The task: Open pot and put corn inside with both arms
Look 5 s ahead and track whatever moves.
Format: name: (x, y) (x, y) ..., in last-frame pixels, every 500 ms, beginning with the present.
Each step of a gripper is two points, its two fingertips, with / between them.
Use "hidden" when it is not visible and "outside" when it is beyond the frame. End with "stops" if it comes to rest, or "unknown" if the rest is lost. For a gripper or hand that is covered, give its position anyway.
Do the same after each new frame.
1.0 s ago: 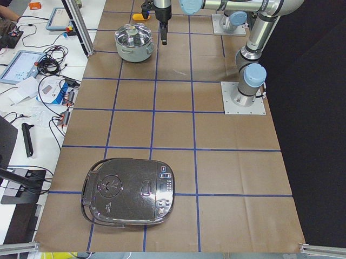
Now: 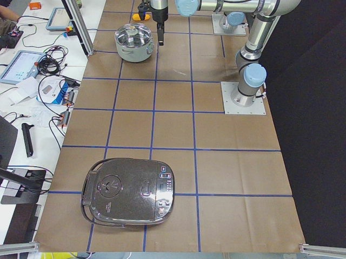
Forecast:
glass pot lid: (133, 35) (133, 35) (133, 35) (133, 35) (132, 32) (132, 29) (131, 30) (129, 59) (130, 80) (134, 89) (138, 94)
yellow corn cob: (141, 17) (141, 17) (141, 17) (141, 17) hidden hidden hidden hidden (131, 36) (131, 41) (131, 43)
left gripper: (161, 45)/(161, 42) (143, 36)/(144, 33) (131, 30)/(131, 27) (129, 31)/(129, 28) (129, 29)/(129, 26) (129, 26)/(130, 23) (129, 27)/(129, 24) (127, 57)/(127, 54) (127, 78)/(127, 75) (133, 87)/(133, 84) (136, 92)/(136, 89)

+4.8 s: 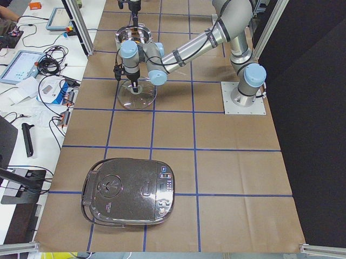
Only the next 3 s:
left gripper: (136, 92)/(136, 89) (137, 93)/(137, 89) (140, 87)/(140, 84) (147, 69)/(147, 65) (152, 59)/(153, 55) (156, 55)/(156, 51) (158, 53)/(158, 49)

